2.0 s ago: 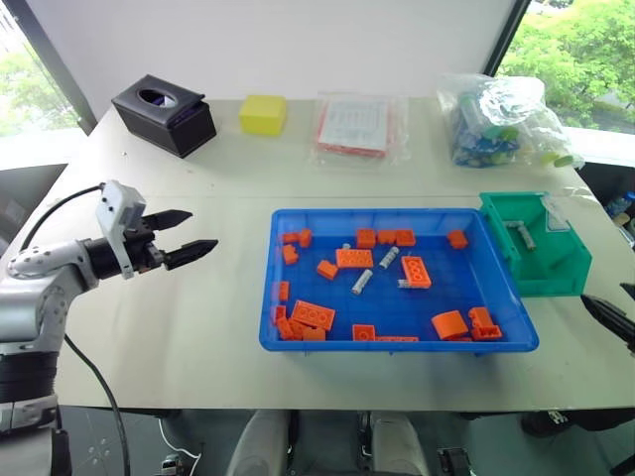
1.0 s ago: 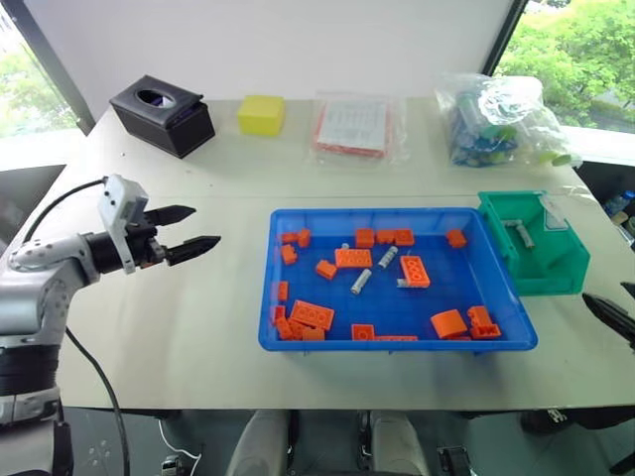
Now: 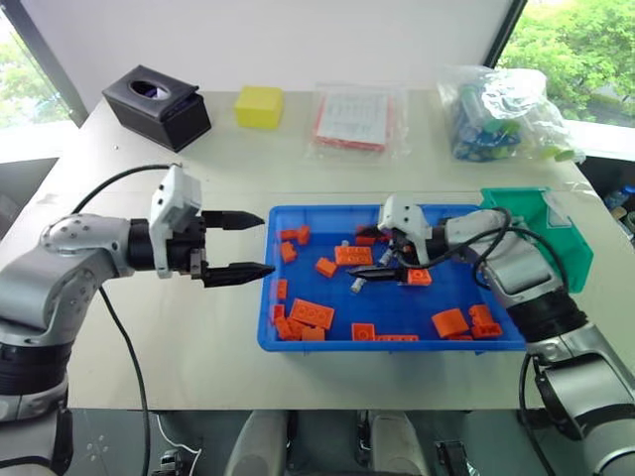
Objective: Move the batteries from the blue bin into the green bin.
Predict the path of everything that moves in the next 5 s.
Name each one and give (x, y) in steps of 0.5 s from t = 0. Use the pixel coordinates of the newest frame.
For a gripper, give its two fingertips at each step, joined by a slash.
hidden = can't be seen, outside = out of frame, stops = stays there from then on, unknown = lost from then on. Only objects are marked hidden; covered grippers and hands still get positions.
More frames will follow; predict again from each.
small grey battery: (345, 245) (341, 243) (340, 244) hidden (332, 257) (335, 245) (333, 248) (331, 252) hidden (502, 257) hidden
grey battery: (361, 281) (356, 279) (353, 288) (347, 311) (347, 311) (347, 311) (343, 310) stops
grey battery: (388, 255) (383, 253) hidden hidden (378, 252) hidden hidden hidden (374, 251) stops
grey battery: (413, 282) (408, 279) (406, 278) (403, 277) (403, 277) (403, 277) (400, 275) (397, 275) (399, 276) (397, 275) hidden
long orange studded brick: (353, 256) (349, 255) (332, 261) (290, 274) stops
small orange brick: (325, 267) (322, 265) (320, 265) (316, 265) (316, 265) (316, 265) (312, 265) stops
square orange hollow brick: (363, 333) (359, 329) (357, 329) (353, 329) stops
long orange hollow brick: (416, 270) (411, 267) (411, 267) hidden (405, 265) (405, 265) (401, 263) stops
left gripper: (265, 222)/(276, 268) (266, 225)/(276, 273) (266, 222)/(277, 270) (267, 217)/(276, 265) (264, 215)/(275, 262) (265, 208)/(276, 255) (267, 207)/(278, 254) (269, 206)/(280, 254) (276, 208)/(286, 254) (288, 203)/(297, 250) (289, 206)/(297, 254)
right gripper: (355, 233)/(345, 271) (348, 236)/(345, 269) (326, 245)/(327, 270) (286, 249)/(280, 281) (319, 209)/(297, 240) (310, 250)/(306, 257) (318, 249)/(315, 255) (326, 246)/(324, 252) (447, 177)/(447, 182) (539, 208)/(503, 216) (394, 264)/(383, 292)

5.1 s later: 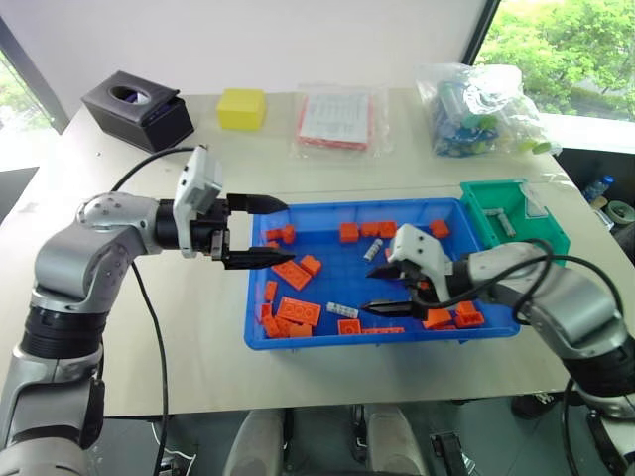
grey battery: (342, 310) (342, 310) (341, 310) (342, 310) (343, 305) (356, 280) (418, 234) (505, 233) (508, 262) hidden hidden
left gripper: (289, 206)/(297, 255) (286, 206)/(294, 255) (287, 204)/(296, 251) (288, 200)/(296, 249) (288, 200)/(296, 249) (289, 201)/(296, 249) (292, 205)/(299, 255) (287, 213)/(294, 262) (273, 222)/(282, 267) (272, 219)/(282, 265) (274, 214)/(285, 260)
right gripper: (365, 276)/(359, 307) (344, 287)/(342, 319) (336, 281)/(332, 313) (340, 273)/(335, 304) (340, 284)/(337, 313) (354, 273)/(352, 290) (420, 230)/(415, 241) (492, 216)/(481, 227) (439, 199)/(408, 220) (410, 241)/(377, 251) (392, 213)/(374, 241)

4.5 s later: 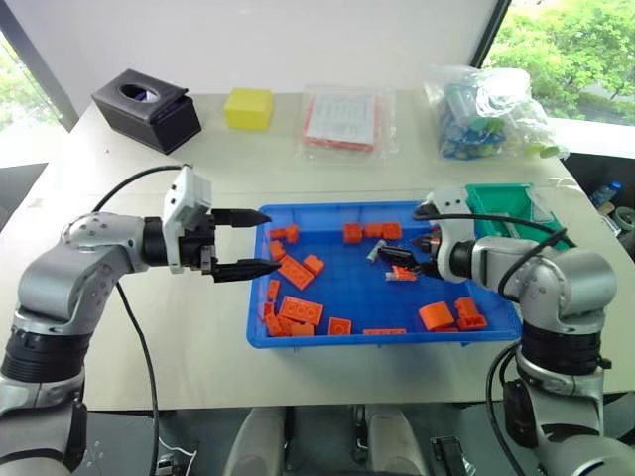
grey battery: (376, 251) (372, 250) (369, 250) (370, 250) (368, 250) (367, 249) (366, 242) stops
left gripper: (272, 219)/(282, 265) (274, 214)/(285, 260) (275, 211)/(286, 257) (270, 213)/(282, 260) (270, 211)/(282, 259) (271, 207)/(282, 255) (274, 203)/(286, 252) (279, 205)/(290, 252) (276, 208)/(287, 255) (268, 212)/(281, 261) (271, 206)/(283, 256)
right gripper: (410, 241)/(377, 251) (392, 213)/(374, 241) (373, 197)/(370, 239) (353, 220)/(369, 261) (359, 225)/(373, 258) (366, 232)/(372, 242) (393, 164)/(390, 176) (440, 188)/(435, 206) (368, 226)/(371, 253) (357, 234)/(364, 257) (363, 235)/(365, 252)

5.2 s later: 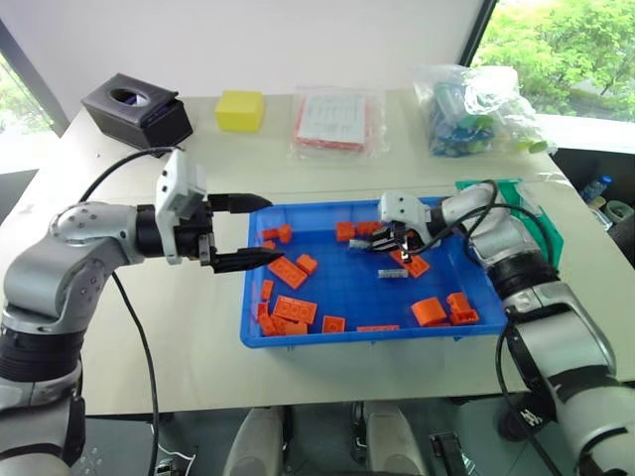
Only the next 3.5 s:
grey battery: (362, 245) (448, 234) (499, 227) (493, 221) (494, 222) hidden hidden (495, 223)
left gripper: (273, 203)/(285, 253) (284, 207)/(294, 255) (289, 209)/(299, 256) (284, 212)/(294, 261) (281, 214)/(291, 264) (283, 214)/(294, 262) (287, 212)/(297, 259) (277, 217)/(286, 262)
right gripper: (365, 237)/(365, 249) (449, 225)/(445, 233) (464, 208)/(461, 229) (412, 236)/(414, 269) (398, 267)/(399, 286) (423, 250)/(415, 262) (503, 231)/(480, 247) (564, 236)/(535, 257)

